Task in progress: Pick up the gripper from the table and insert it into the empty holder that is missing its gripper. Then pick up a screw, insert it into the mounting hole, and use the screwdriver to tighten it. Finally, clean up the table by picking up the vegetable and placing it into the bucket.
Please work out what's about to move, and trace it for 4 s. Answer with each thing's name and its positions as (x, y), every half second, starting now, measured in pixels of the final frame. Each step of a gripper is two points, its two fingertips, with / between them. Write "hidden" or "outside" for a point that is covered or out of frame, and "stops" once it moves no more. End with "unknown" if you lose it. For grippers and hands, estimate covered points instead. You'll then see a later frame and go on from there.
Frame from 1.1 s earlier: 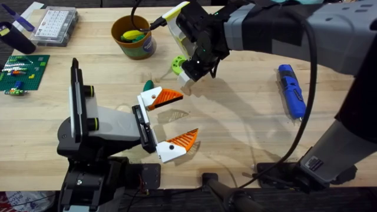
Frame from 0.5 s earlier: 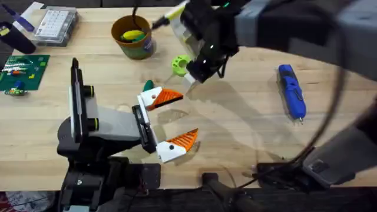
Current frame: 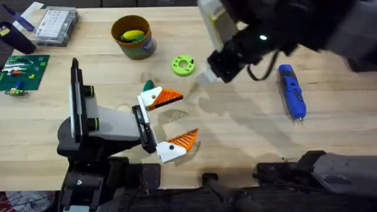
right gripper: (199, 80)/(214, 62) (197, 77)/(213, 63) (185, 75)/(202, 61) (184, 69)/(201, 56) (183, 67)/(200, 55) (183, 67)/(199, 55) (182, 67)/(199, 55) (183, 66)/(198, 56) (185, 65)/(197, 56)

